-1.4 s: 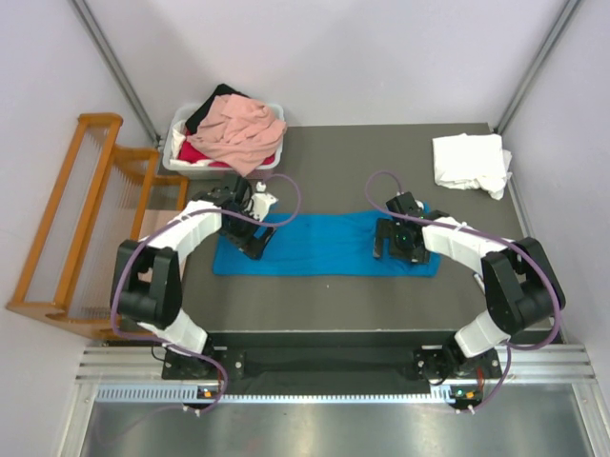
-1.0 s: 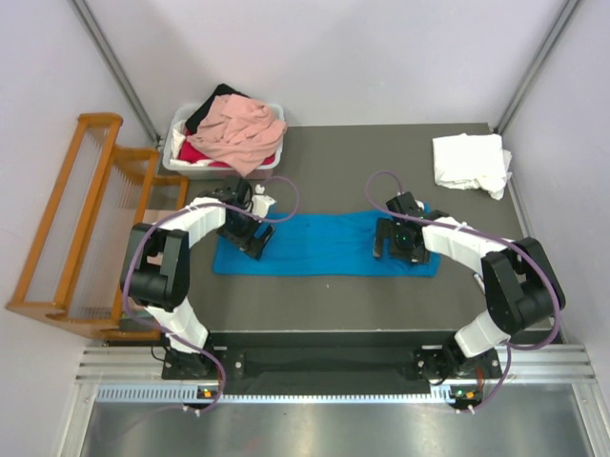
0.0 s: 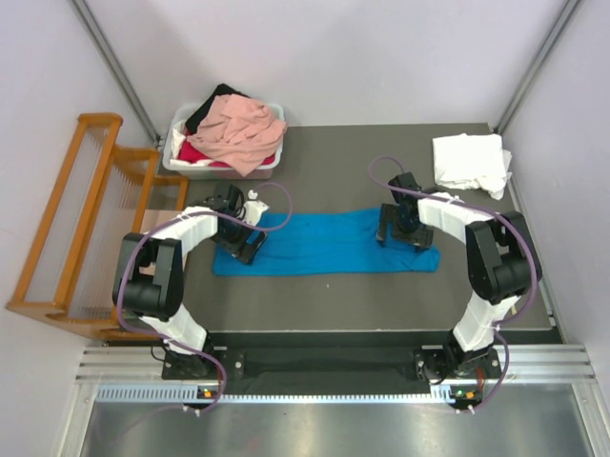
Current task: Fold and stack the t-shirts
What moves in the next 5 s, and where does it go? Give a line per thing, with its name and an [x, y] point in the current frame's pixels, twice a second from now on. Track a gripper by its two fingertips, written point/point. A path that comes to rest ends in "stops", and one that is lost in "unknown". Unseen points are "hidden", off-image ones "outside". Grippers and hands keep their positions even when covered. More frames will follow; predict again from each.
blue t-shirt: [327, 242] [328, 235] [328, 228] [329, 222] [327, 224] [327, 225] [327, 225] [327, 225] [327, 224] [327, 223] [325, 217]
robot's left gripper: [229, 247]/[250, 263] [235, 256]/[254, 273] [239, 258]/[256, 277] [257, 268]/[271, 289] [271, 271]/[283, 293] [218, 247]/[238, 260] [252, 225]/[272, 244] [267, 253]/[285, 266] [261, 254]/[278, 269] [247, 252]/[266, 269] [249, 252]/[267, 270]
robot's right gripper: [385, 245]/[416, 250] [385, 232]/[415, 237] [384, 216]/[413, 220] [383, 200]/[412, 206] [383, 200]/[412, 206] [383, 201]/[412, 205] [382, 200]/[411, 206] [381, 201]/[409, 206] [380, 195]/[408, 200] [376, 188]/[403, 195] [371, 175]/[396, 183]

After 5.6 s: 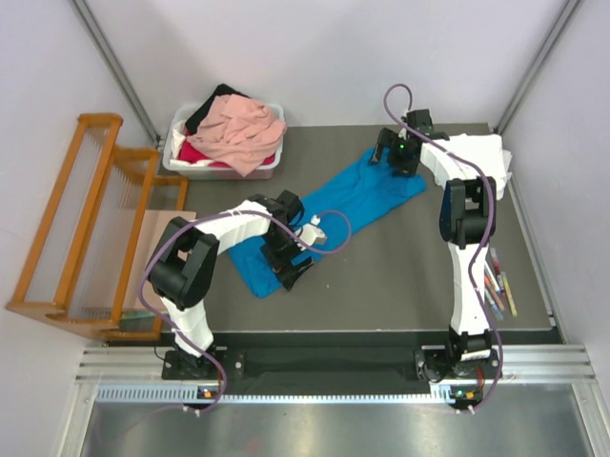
blue t-shirt: [328, 218] [328, 220] [329, 222] [329, 223] [329, 223] [329, 223] [329, 223] [329, 223] [330, 223] [336, 228] [344, 235]
robot's left gripper: [277, 270]/[290, 291] [290, 269]/[303, 287] [242, 212]/[262, 217] [204, 209]/[228, 204] [185, 203]/[212, 196] [183, 206]/[209, 197] [180, 207]/[207, 198] [180, 207]/[207, 199] [180, 206]/[208, 198] [180, 202]/[207, 195] [183, 201]/[210, 194]
robot's right gripper: [369, 166]/[392, 175] [369, 165]/[392, 172] [353, 147]/[380, 148] [268, 249]/[291, 232] [255, 286]/[275, 263] [251, 308]/[271, 285] [247, 308]/[267, 285] [257, 297]/[266, 287] [267, 289]/[267, 289] [299, 311]/[301, 309] [296, 334]/[317, 309]

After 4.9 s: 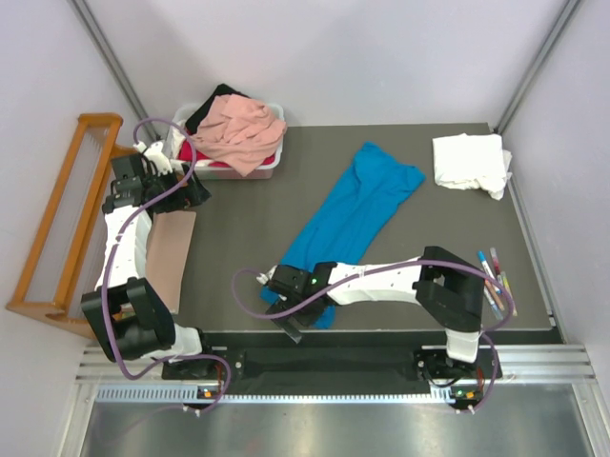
robot's right gripper: [295, 335]/[315, 310] [279, 315]/[300, 288] [294, 298]/[318, 275] [293, 291]/[319, 269] [283, 304]/[308, 283] [276, 311]/[300, 292] [277, 309]/[301, 287] [299, 317]/[320, 291] [292, 325]/[311, 297] [288, 327]/[306, 300] [292, 310]/[299, 300]

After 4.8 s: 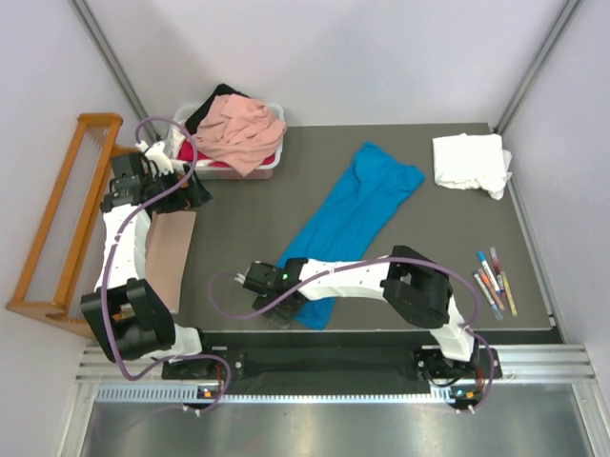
blue t-shirt: [341, 235] [341, 235] [340, 242] [340, 248] [348, 238] [350, 232] [351, 227] [354, 224] stops
robot's left gripper: [184, 202]/[211, 196] [183, 202]/[210, 197] [183, 202]/[210, 196] [184, 201]/[211, 196] [183, 201]/[210, 196] [183, 199]/[210, 194] [184, 199]/[211, 195] [184, 200]/[211, 196] [185, 203]/[212, 200] [194, 206]/[220, 205] [260, 229]/[281, 239]
robot's right gripper: [287, 320]/[299, 301] [291, 312]/[299, 302] [296, 305]/[296, 305] [299, 331]/[299, 331] [320, 282]/[320, 282] [338, 256]/[338, 256] [340, 237]/[340, 237] [351, 232]/[351, 232] [360, 221]/[369, 217] [367, 205]/[377, 203] [349, 275]/[367, 269]

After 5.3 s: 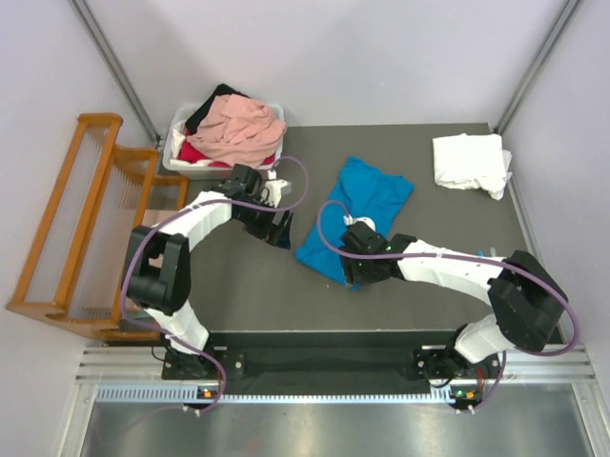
blue t-shirt: [355, 223] [355, 223] [355, 223] [355, 223] [355, 223] [355, 223] [355, 223] [353, 223] [347, 232] [336, 247] [339, 240]
robot's left gripper: [270, 237]/[290, 248] [286, 239]/[305, 251] [295, 244]/[315, 257] [296, 252]/[315, 265] [295, 253]/[312, 265] [299, 254]/[311, 263] [302, 257]/[307, 260] [297, 257]/[297, 257] [292, 258]/[292, 259] [279, 272]/[280, 273] [300, 228]/[300, 228]
robot's right gripper: [348, 282]/[366, 277] [342, 283]/[359, 280] [342, 288]/[358, 285] [345, 291]/[360, 288] [344, 289]/[359, 287] [349, 287]/[357, 286] [353, 285]/[353, 285] [351, 283]/[351, 283] [350, 292]/[350, 292] [346, 307]/[346, 307] [363, 269]/[363, 269]

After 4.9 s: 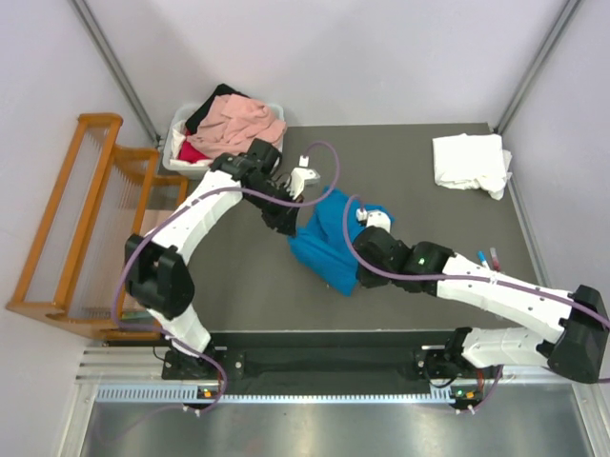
blue t-shirt: [339, 242] [339, 235] [340, 231] [343, 230] [345, 229] [347, 228] [347, 228] [347, 228] [347, 228] [346, 227] [345, 224]
robot's left gripper: [294, 235]/[294, 235] [314, 208]/[314, 209] [319, 199]/[319, 199] [327, 191]/[327, 191] [329, 196]/[329, 196] [307, 184]/[326, 195] [295, 168]/[317, 182] [224, 168]/[247, 172] [226, 180]/[250, 189] [231, 193]/[252, 200] [232, 193]/[253, 201]
robot's right gripper: [360, 274]/[360, 274] [371, 249]/[371, 249] [379, 238]/[379, 238] [385, 229]/[385, 229] [386, 229]/[386, 229] [389, 234]/[389, 234] [384, 222]/[408, 224] [354, 210]/[384, 208] [311, 212]/[336, 209] [310, 192]/[328, 193] [317, 188]/[330, 194]

